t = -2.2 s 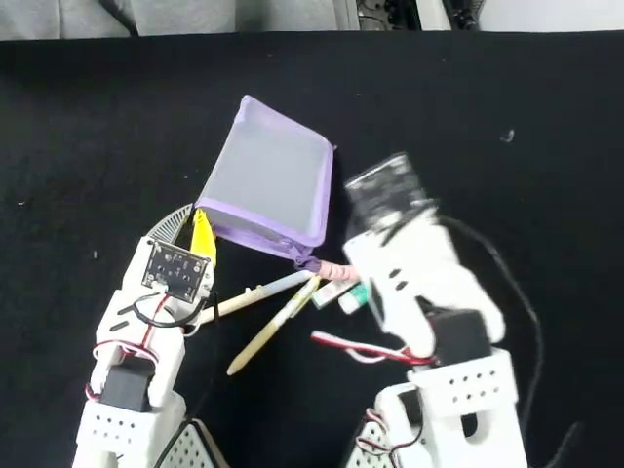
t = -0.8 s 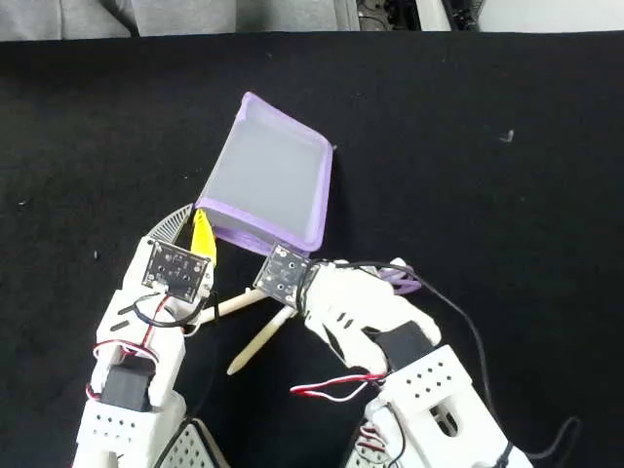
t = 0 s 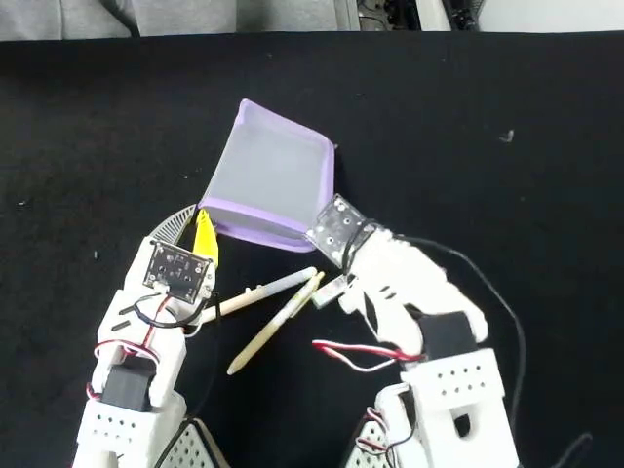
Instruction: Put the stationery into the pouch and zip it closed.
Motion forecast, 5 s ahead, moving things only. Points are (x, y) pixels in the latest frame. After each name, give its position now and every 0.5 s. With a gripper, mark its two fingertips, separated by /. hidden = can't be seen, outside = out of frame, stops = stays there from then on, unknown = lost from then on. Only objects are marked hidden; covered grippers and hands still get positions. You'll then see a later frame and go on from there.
purple mesh zipper pouch: (272, 176) (274, 181) (301, 189) (299, 193) (301, 192) (309, 187) (270, 165) (191, 143) (133, 146) (102, 145) (93, 141)
left gripper: (197, 204)/(204, 209) (194, 204)/(201, 208) (214, 211)/(256, 231) (220, 213)/(262, 233) (230, 208)/(262, 226) (242, 194)/(255, 211) (208, 174)/(220, 186) (134, 146)/(145, 153) (74, 149)/(83, 153) (42, 154)/(52, 156) (33, 153)/(43, 154)
right gripper: (336, 239)/(345, 231) (330, 254)/(338, 247) (341, 259)/(350, 253) (342, 259)/(351, 253) (342, 259)/(351, 253) (341, 259)/(362, 242) (342, 258)/(399, 213) (341, 259)/(406, 209) (322, 274)/(371, 225) (292, 289)/(323, 227) (277, 297)/(294, 240)

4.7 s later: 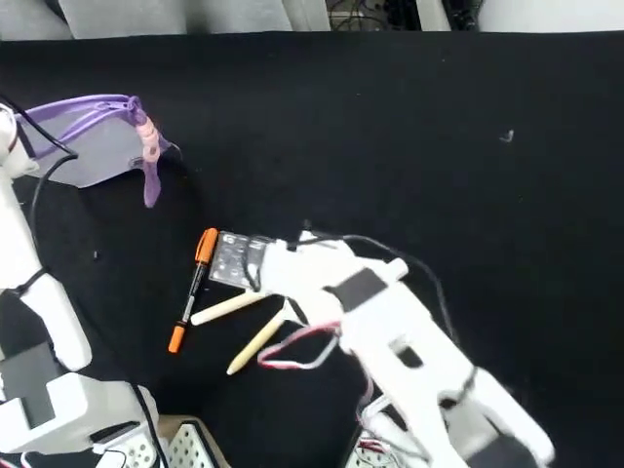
purple mesh zipper pouch: (93, 141) (93, 141) (91, 140) (93, 141) (129, 134) (165, 126) (181, 126) (191, 127) stops
white and cream pen: (253, 295) (253, 295) (251, 297) (252, 296) (269, 212) (286, 128) (252, 91) (205, 66) (199, 79) (203, 103) (207, 122)
left gripper: (33, 153)/(43, 154) (33, 153)/(43, 154) (31, 153)/(41, 154) (33, 153)/(43, 154) (78, 151)/(88, 150) (124, 149)/(132, 146) (140, 147)/(149, 144) (149, 146)/(158, 144) (151, 147)/(159, 144) (150, 148)/(159, 144) (144, 147)/(152, 143)
right gripper: (280, 292)/(307, 222) (275, 299)/(286, 253) (277, 296)/(281, 266) (276, 292)/(274, 279) (284, 219)/(289, 206) (293, 145)/(303, 133) (252, 106)/(267, 96) (200, 76)/(218, 68) (186, 85)/(215, 67) (182, 103)/(225, 74) (181, 117)/(232, 77)

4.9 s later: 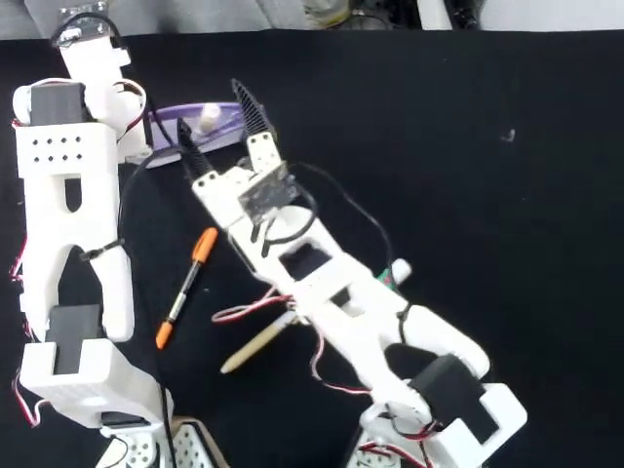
purple mesh zipper pouch: (198, 132) (173, 134) (135, 130) (134, 129) (131, 129) (132, 129) (137, 128) (169, 119) stops
white and cream pen: (207, 122) hidden hidden hidden hidden hidden hidden (161, 125) stops
pale yellow pen: (276, 327) (276, 327) (276, 327) (276, 327) (276, 327) (267, 310) (222, 211) (197, 133) (208, 97) (219, 61) (209, 60)
left gripper: (149, 148)/(158, 144) (121, 143)/(131, 139) (86, 143)/(96, 139) (85, 143)/(95, 139) (83, 141)/(93, 137) (84, 142)/(94, 138) (90, 142)/(99, 138) (125, 144)/(134, 139) (127, 144)/(136, 139) stops
right gripper: (179, 118)/(233, 79) (186, 112)/(227, 71) (231, 194)/(266, 149) (242, 318)/(257, 273) (257, 364)/(252, 326) (253, 327)/(246, 314) (218, 220)/(221, 200) (181, 146)/(195, 122) (195, 101)/(211, 85) (209, 55)/(228, 48) (200, 53)/(219, 47)

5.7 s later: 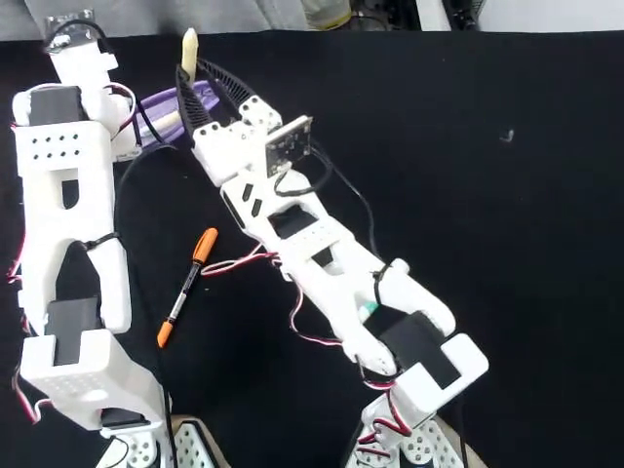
purple mesh zipper pouch: (173, 114) (173, 116) (129, 123) (111, 125) (84, 124) (79, 124) (95, 120) (159, 124) (207, 130) (210, 137) (208, 139)
pale yellow pen: (188, 70) (175, 116) hidden hidden hidden hidden hidden hidden hidden hidden hidden
orange and black marker: (186, 288) (186, 288) (186, 288) (186, 288) (186, 288) (189, 292) (212, 251) (288, 145) (311, 72) (336, 71) (352, 94)
left gripper: (136, 143)/(144, 138) (131, 142)/(139, 137) (85, 139)/(95, 135) (65, 138)/(75, 135) (41, 142)/(50, 137) (35, 142)/(45, 137) (52, 142)/(61, 137) (109, 138)/(119, 135) (153, 137)/(163, 133) (157, 145)/(167, 140) (157, 146)/(167, 141)
right gripper: (178, 64)/(197, 58) (187, 70)/(235, 44) (238, 96)/(289, 82) (223, 183)/(270, 179) (197, 237)/(239, 239) (198, 241)/(220, 245) (218, 195)/(236, 199) (300, 95)/(318, 98) (335, 14)/(353, 13) (395, 0)/(419, 0) (409, 22)/(433, 20)

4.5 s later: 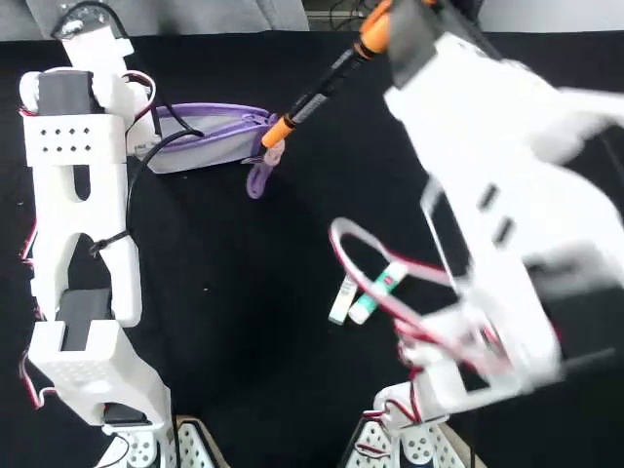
orange and black marker: (336, 71) (352, 94) (304, 81) (249, 76) (220, 92) hidden hidden hidden hidden hidden hidden
white rectangular eraser: (345, 295) (345, 295) (345, 295) (345, 295) (345, 295) (345, 295) (345, 295) (345, 295) (345, 295) (338, 295) (323, 270)
green and white glue stick: (379, 291) (379, 291) (379, 291) hidden hidden (379, 291) (379, 291) (379, 291) (379, 291) (385, 296) (389, 300)
right gripper: (395, 0)/(419, 0) (409, 22)/(433, 20) (350, 12)/(373, 11) (276, 17)/(298, 15) (229, 44)/(253, 38) (261, 59)/(327, 37) (316, 123)/(391, 112) (347, 215)/(409, 221) (328, 279)/(374, 281) (325, 282)/(355, 283) (312, 257)/(334, 256)

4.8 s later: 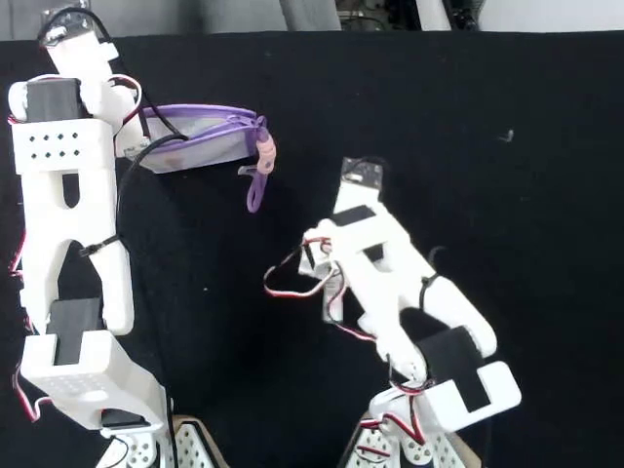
white rectangular eraser: (333, 294) (308, 234) (282, 174) (256, 113) (192, 122) (193, 107) (206, 118) hidden hidden hidden hidden
right gripper: (324, 280)/(344, 281) (295, 223)/(318, 219) (266, 165)/(292, 158) (237, 108)/(266, 97) (173, 123)/(197, 100) (174, 109)/(194, 85) (186, 109)/(228, 77) (213, 108)/(259, 75) (308, 137)/(365, 128) (366, 230)/(413, 233) (379, 279)/(419, 289)

